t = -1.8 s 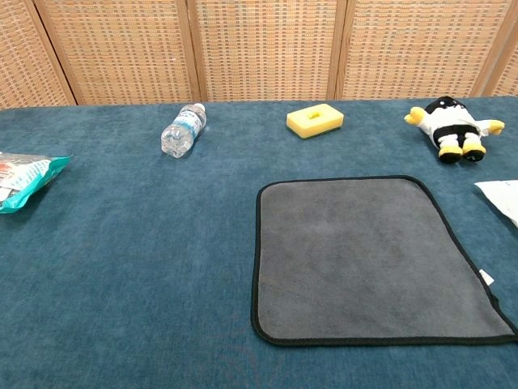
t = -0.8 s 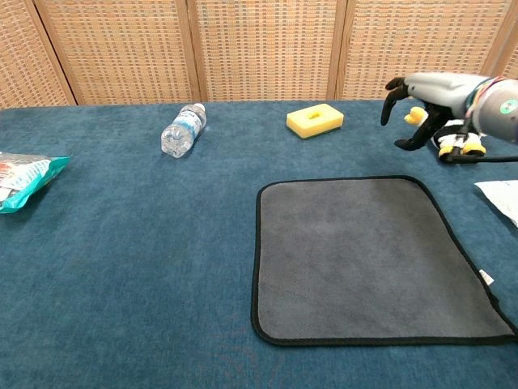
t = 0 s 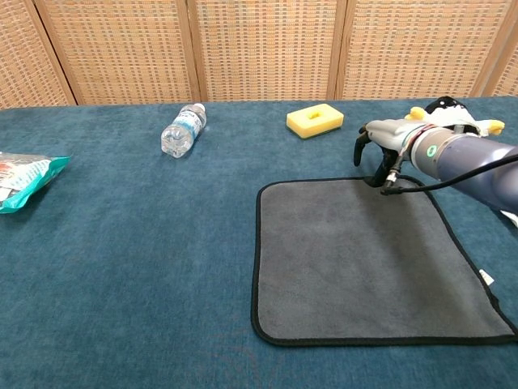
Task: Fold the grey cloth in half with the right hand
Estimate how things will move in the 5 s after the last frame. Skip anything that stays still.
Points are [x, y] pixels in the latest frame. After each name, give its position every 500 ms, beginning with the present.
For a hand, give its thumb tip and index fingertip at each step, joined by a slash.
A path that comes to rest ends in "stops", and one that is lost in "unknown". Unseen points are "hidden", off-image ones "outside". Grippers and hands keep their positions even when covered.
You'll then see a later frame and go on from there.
grey and green cloth: [367, 266] [367, 266] [367, 266] [367, 266] [367, 266] [367, 266] [367, 271] [369, 277] [370, 282] [373, 288] [377, 291]
right five-fingered robot hand: [365, 180]/[357, 164] [355, 184]/[346, 171] [352, 187]/[346, 178] [350, 187]/[347, 179] [349, 186]/[348, 179] [350, 191]/[348, 183] [356, 215]/[353, 207] [357, 247]/[352, 239] [363, 282]/[357, 273] [384, 313]/[376, 306] [406, 326]/[398, 319]

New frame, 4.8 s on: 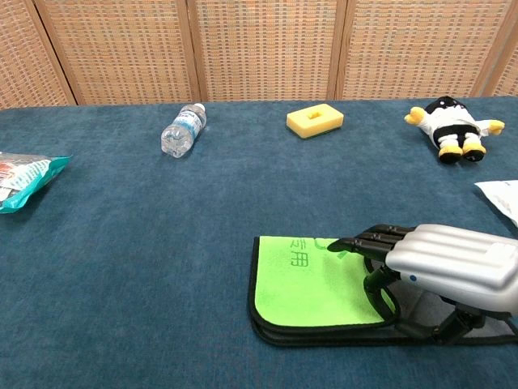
right five-fingered robot hand: [398, 325]/[390, 318] [417, 327]/[410, 322] [423, 315]/[341, 234] [408, 250]/[355, 201] [402, 239]/[375, 219] [408, 251]/[386, 235] [411, 250]/[398, 239] [433, 254]/[421, 240] [475, 269]/[465, 258] [516, 284]/[446, 254] [516, 247]/[459, 203]

